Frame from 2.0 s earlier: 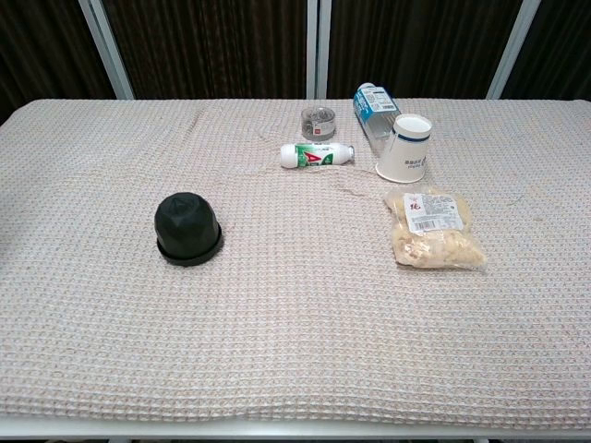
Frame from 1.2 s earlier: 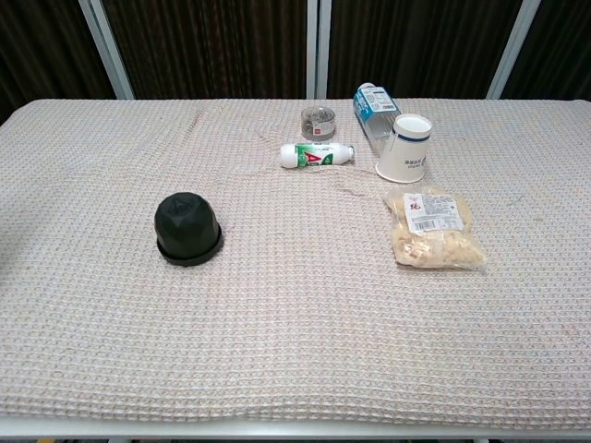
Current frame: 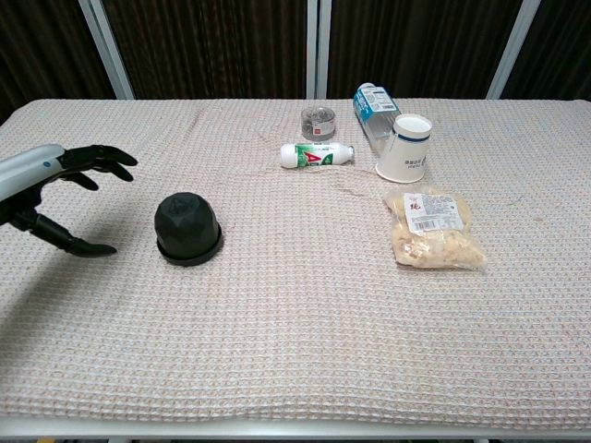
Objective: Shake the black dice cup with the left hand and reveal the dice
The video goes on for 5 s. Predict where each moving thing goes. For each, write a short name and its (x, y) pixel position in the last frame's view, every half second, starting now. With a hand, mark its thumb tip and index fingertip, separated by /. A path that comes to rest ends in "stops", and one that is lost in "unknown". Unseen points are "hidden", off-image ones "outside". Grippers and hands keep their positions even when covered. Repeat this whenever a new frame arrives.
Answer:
black dice cup cover: (187, 226) (187, 226) (187, 226) (187, 226) (187, 226) (184, 223) (183, 206) (177, 141) (169, 71) (186, 13) (155, 4)
black dice cup base tray: (189, 241) (189, 241) (189, 241) (189, 241) (189, 241) (188, 238) (189, 222) (184, 160) (176, 93) (190, 30) (162, 20)
left robot hand: (115, 250)/(137, 162) (164, 269)/(187, 184) (182, 268)/(205, 184) (195, 269)/(217, 188) (195, 269)/(217, 188) (192, 265)/(211, 194) (192, 248)/(211, 191) (183, 189)/(210, 128) (179, 123)/(205, 58) (195, 65)/(226, 0) (169, 54)/(197, 0)

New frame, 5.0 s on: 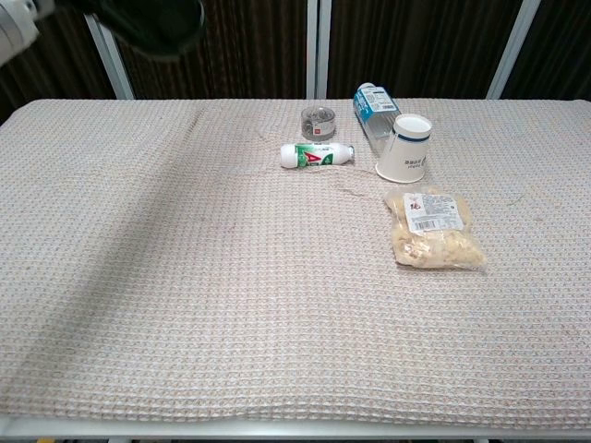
black dice cup cover: (155, 4) (203, 165) hidden (171, 102) (191, 112) (238, 132) (193, 123) (222, 146) (205, 129) (240, 145) (109, 90)
black dice cup base tray: (162, 20) (205, 185) hidden (175, 123) (196, 134) (243, 154) (197, 143) (225, 167) (210, 149) (247, 166) (113, 107)
left robot hand: (169, 54)/(197, 0) (201, 209)/(232, 146) outside (174, 150)/(202, 82) (194, 161)/(223, 91) (235, 188)/(276, 106) (193, 170)/(225, 100) (217, 199)/(258, 122) (206, 179)/(238, 105) (242, 203)/(279, 118) (117, 129)/(132, 76)

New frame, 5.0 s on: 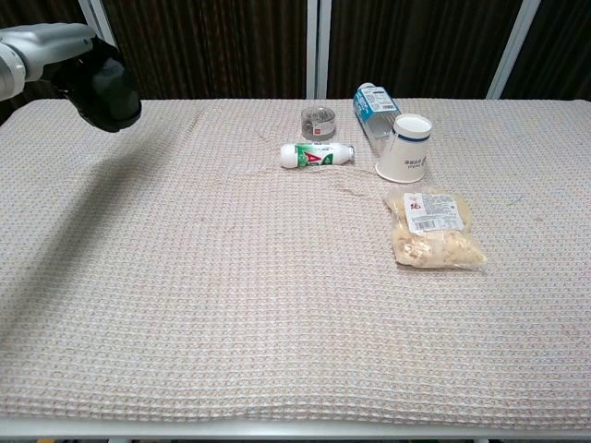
black dice cup cover: (109, 90) (249, 161) (155, 113) (150, 147) (185, 200) (188, 207) (191, 214) (190, 215) (189, 201) (161, 167) (149, 171)
black dice cup base tray: (113, 107) (257, 186) (162, 133) (156, 165) (190, 215) (193, 223) (194, 230) stops
left robot hand: (117, 129)/(132, 76) (247, 225)/(294, 134) (162, 159)/(184, 92) (157, 190)/(175, 127) (191, 244)/(213, 180) (196, 247)/(215, 182) (196, 248)/(224, 162) (193, 241)/(223, 155) (196, 222)/(223, 138) (172, 185)/(188, 106) (153, 183)/(169, 105)

